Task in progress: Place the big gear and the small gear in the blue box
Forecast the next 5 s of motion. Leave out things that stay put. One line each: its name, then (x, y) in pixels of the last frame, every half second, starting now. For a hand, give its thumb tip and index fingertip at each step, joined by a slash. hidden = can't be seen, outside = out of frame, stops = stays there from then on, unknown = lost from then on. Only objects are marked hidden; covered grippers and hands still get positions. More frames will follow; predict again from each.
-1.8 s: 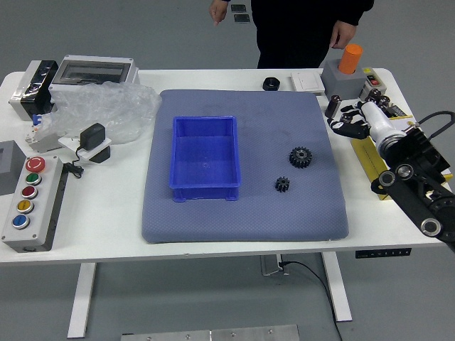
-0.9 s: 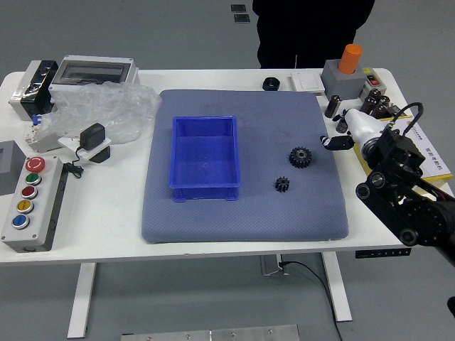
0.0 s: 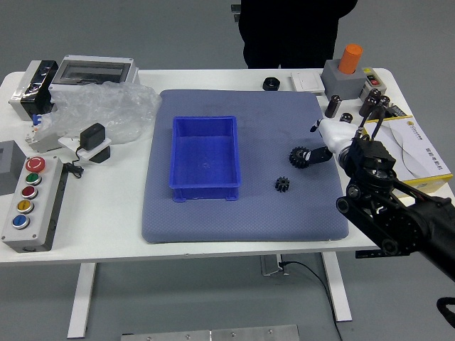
big black gear: (300, 157) (300, 157) (300, 157) (300, 157) (300, 157) (301, 158) (301, 148) (298, 134) (267, 124) (239, 117) (228, 125)
white and black robot hand: (301, 154)/(311, 131) (289, 163)/(296, 139) (291, 165)/(298, 141) (290, 167)/(297, 145) (288, 168)/(295, 148) (290, 167)/(296, 150) (290, 156)/(297, 140) (287, 143)/(294, 126) (256, 133)/(261, 116) (229, 127)/(232, 110) (219, 135)/(223, 117)

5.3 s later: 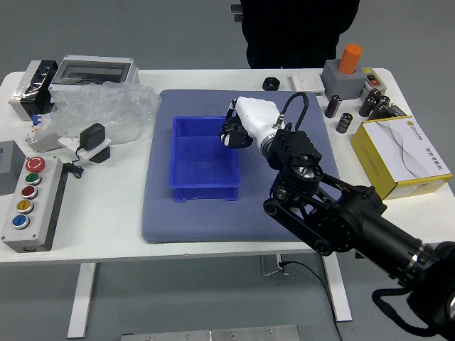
big black gear: (232, 128) (230, 133) (228, 147) (223, 146) (220, 144) (217, 143) (215, 141) (212, 139) stops
blue plastic box: (205, 158) (205, 158) (207, 158) (205, 159) (208, 158) (210, 156) (212, 154) (214, 153) stops
white and black robot hand: (223, 139)/(227, 119) (221, 143)/(225, 125) (219, 158)/(223, 139) (210, 149)/(215, 121) (217, 144)/(224, 113) (224, 139)/(233, 105) (231, 134)/(242, 97) (238, 128)/(251, 88) (246, 123)/(261, 81) (259, 119)/(272, 81) (262, 127)/(276, 89)
human hand on the left: outside outside outside outside outside outside outside outside (193, 81)/(187, 96) (197, 48)/(194, 56) (184, 53)/(182, 60)

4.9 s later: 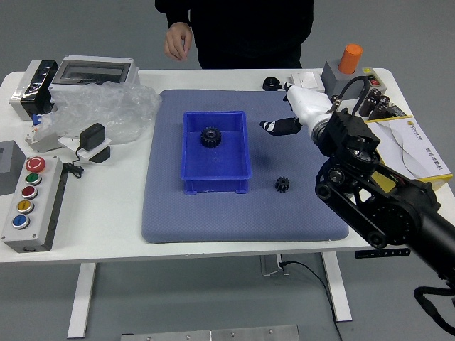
small black gear: (282, 184) (282, 184) (282, 184) (282, 184) (282, 184) (282, 184) (281, 189) (283, 191) (284, 183) (282, 157) (253, 133)
white and black robot hand: (260, 124)/(274, 86) (268, 142)/(282, 109) (273, 168)/(286, 141) (270, 180)/(283, 156) (269, 189)/(281, 169) (268, 193)/(279, 177) (274, 196)/(279, 181) (279, 198)/(280, 183) (279, 189)/(282, 175) (279, 163)/(282, 148) (250, 139)/(251, 123)
human hand on the left: (186, 52)/(184, 60) (179, 57)/(175, 65) (180, 62)/(171, 72) (182, 64)/(171, 74) (181, 65)/(170, 74) (179, 65)/(168, 74) (177, 64)/(167, 74) (177, 64)/(167, 74) (175, 64)/(167, 74) stops

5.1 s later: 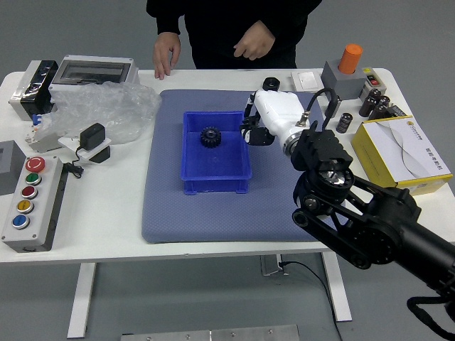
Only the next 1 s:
small black gear: (247, 129) (224, 139) (221, 160)
white and black robot hand: (244, 134)/(245, 119) (220, 146)/(223, 130) (206, 152)/(219, 116)
human hand on the right: (234, 48)/(236, 55) (238, 54)/(243, 61) (240, 53)/(244, 60)

